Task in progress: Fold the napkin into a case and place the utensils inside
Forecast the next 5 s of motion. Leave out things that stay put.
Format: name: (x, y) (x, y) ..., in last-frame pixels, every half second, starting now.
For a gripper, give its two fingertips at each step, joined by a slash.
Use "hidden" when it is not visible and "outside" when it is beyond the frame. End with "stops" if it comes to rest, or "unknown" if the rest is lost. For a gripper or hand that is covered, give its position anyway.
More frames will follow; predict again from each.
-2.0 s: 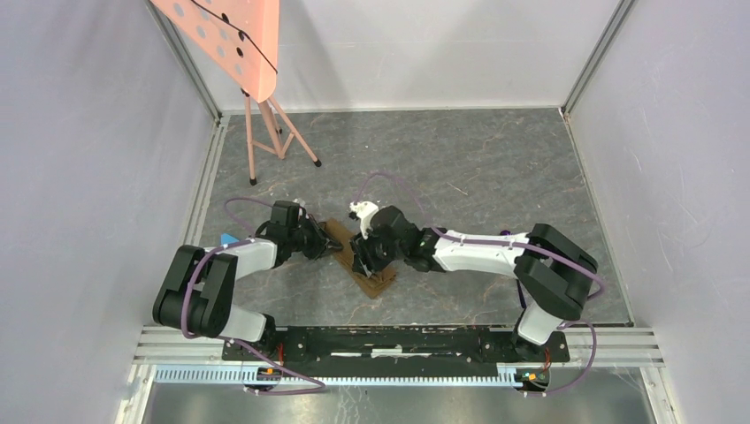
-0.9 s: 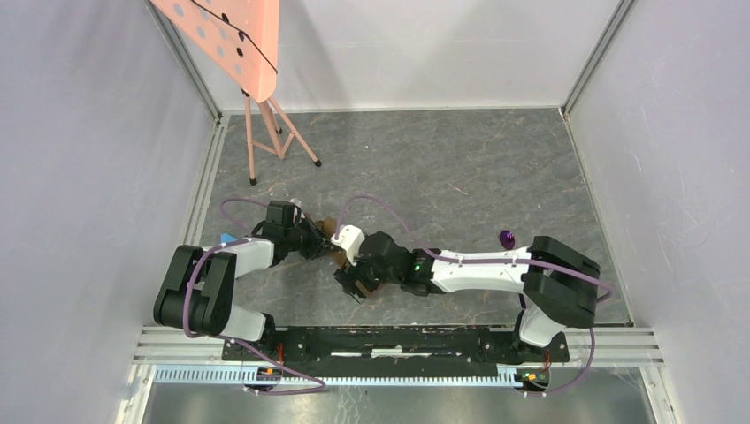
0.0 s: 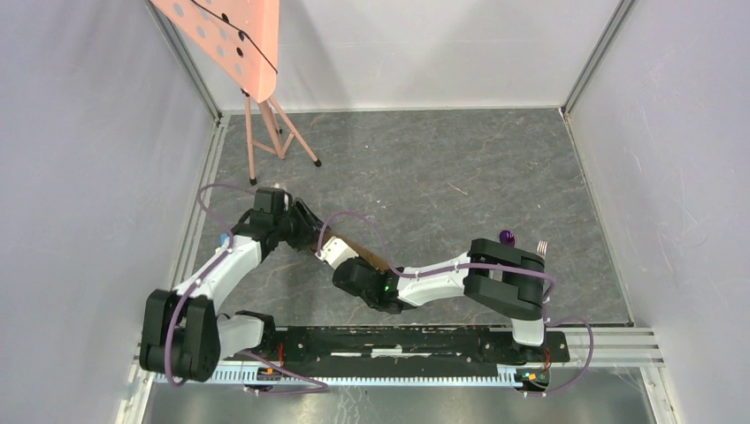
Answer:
brown napkin: (355, 257) (332, 266) (329, 282) (343, 276) (356, 270) (364, 260) (367, 248) (370, 236) (372, 230) stops
robot's left gripper: (318, 238)/(328, 228) (296, 238)/(310, 228) (283, 231)/(298, 222) (291, 235)/(305, 227) (326, 239)/(337, 233) (343, 238)/(348, 234) (340, 226)/(349, 220) (337, 220)/(347, 215) (345, 234)/(352, 231) (355, 243)/(356, 242) (352, 247)/(354, 246)
robot's right gripper: (354, 267)/(355, 266) (346, 272)/(346, 272) (342, 288)/(342, 288) (362, 273)/(363, 274) (383, 251)/(392, 250) (376, 291)/(381, 284) (382, 277)/(390, 268) (385, 279)/(396, 271) (394, 223)/(411, 216) (377, 227)/(389, 222) (376, 231)/(388, 228)

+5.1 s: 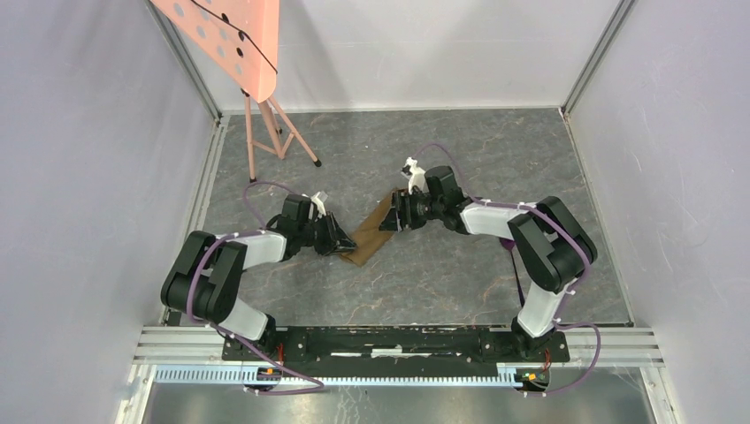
brown napkin: (374, 228) (424, 238) (435, 240) (436, 241) (448, 233) (454, 219) (460, 204) (487, 201) (493, 200) stops
purple spoon: (513, 268) (513, 268) (513, 268) (513, 268) (513, 268) (513, 268) (514, 268) (525, 265) stops
robot's left gripper: (353, 248)/(356, 246) (402, 259)/(408, 256) (402, 239)/(417, 237) (360, 234)/(379, 236) (349, 247)/(369, 250) (353, 250)/(372, 254) (355, 251)/(373, 255) stops
robot's right gripper: (380, 227)/(393, 224) (417, 216)/(437, 214) (434, 233)/(463, 228) (425, 250)/(455, 257) (436, 243)/(465, 246) (445, 193)/(471, 176) (392, 217)/(412, 209) (452, 242)/(475, 235) (477, 218)/(493, 216) (509, 228)/(512, 228) (498, 232)/(518, 232)

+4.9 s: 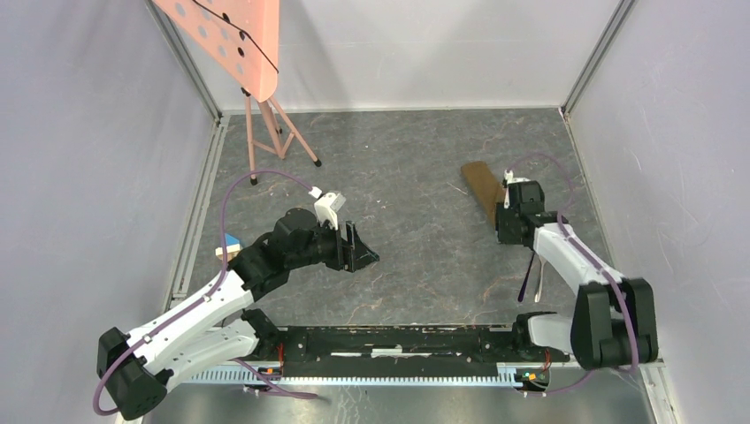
purple spoon: (529, 265) (529, 265) (529, 265) (535, 250) (527, 207) (482, 158) (470, 164) (473, 169) (478, 177) (484, 187) (489, 194)
robot's left gripper: (361, 252)/(378, 256) (363, 250)/(381, 259) (364, 254)/(382, 266) (365, 254)/(383, 267) (372, 261)/(389, 272) stops
robot's right gripper: (499, 237)/(511, 238) (530, 246)/(550, 252) (526, 257)/(535, 261) (533, 258)/(533, 258) (541, 169)/(541, 169) (475, 139)/(475, 139) (468, 160)/(468, 160) (470, 165)/(470, 165) (480, 172)/(480, 172) (484, 187)/(484, 187) (489, 189)/(489, 189)

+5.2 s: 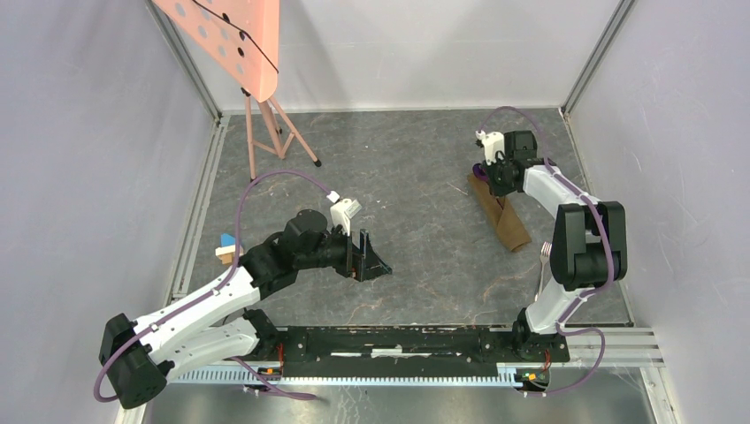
silver fork: (543, 272) (543, 272) (543, 272) (543, 272) (543, 272) (543, 272) (544, 270) (553, 247) (527, 197) (493, 184) (489, 193)
robot's left gripper: (373, 262)/(391, 269) (373, 261)/(391, 269) (373, 261)/(391, 268) (373, 261)/(391, 269) (375, 253)/(391, 264) (372, 261)/(388, 282) (367, 256)/(384, 279) (365, 255)/(384, 275) (362, 243)/(381, 258) (354, 235)/(374, 249) (354, 233)/(374, 247)
robot's right gripper: (493, 191)/(493, 191) (497, 195)/(497, 195) (502, 198)/(502, 198) (498, 200)/(506, 197) (543, 205)/(569, 208) (534, 261)/(553, 271) (544, 265)/(548, 267) (561, 239)/(561, 239) (529, 166)/(529, 166) (483, 175)/(483, 175) (482, 182)/(482, 182)

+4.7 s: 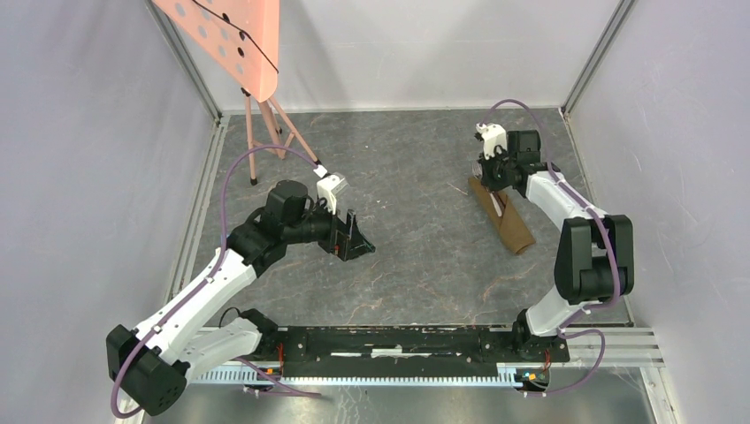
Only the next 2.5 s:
silver fork: (489, 191) (490, 194) (493, 202) (494, 208) stops
robot's left gripper: (354, 234)/(374, 247) (354, 234)/(373, 248) (355, 234)/(374, 248) (356, 234)/(374, 248) (355, 235)/(374, 249) (323, 194)/(346, 209)
robot's right gripper: (483, 181)/(483, 181) (483, 186)/(483, 186) (490, 198)/(490, 198) (493, 206)/(493, 206) (484, 204)/(498, 198) (517, 154)/(562, 143)

